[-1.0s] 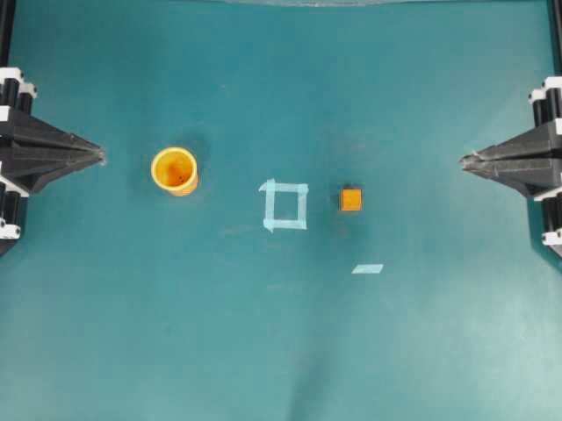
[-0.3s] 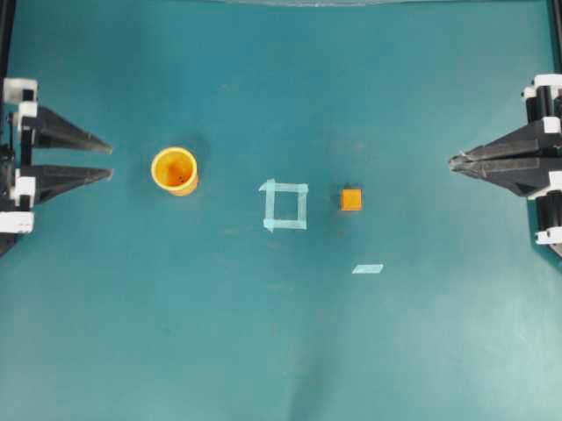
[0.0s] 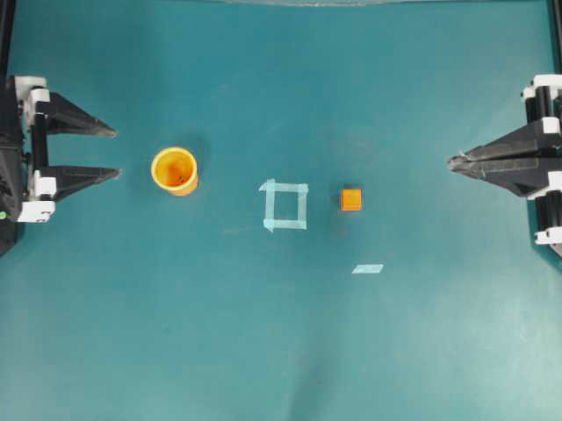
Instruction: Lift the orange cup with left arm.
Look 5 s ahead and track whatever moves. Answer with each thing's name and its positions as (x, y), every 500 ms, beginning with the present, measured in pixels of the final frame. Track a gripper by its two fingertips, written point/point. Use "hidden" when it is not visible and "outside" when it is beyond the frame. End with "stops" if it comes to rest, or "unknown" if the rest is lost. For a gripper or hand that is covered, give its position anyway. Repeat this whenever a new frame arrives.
orange cup: (175, 172) (175, 172) (175, 172) (175, 172) (178, 170) (175, 162) (164, 142) (147, 129) (139, 126) stops
robot's left gripper: (117, 127)/(121, 176) (122, 144)/(130, 196) (139, 154)/(150, 202) (174, 156)/(186, 203) (190, 157)/(199, 197) (191, 150)/(200, 190) (181, 129)/(189, 174) (168, 115)/(174, 164) (160, 113)/(167, 162) stops

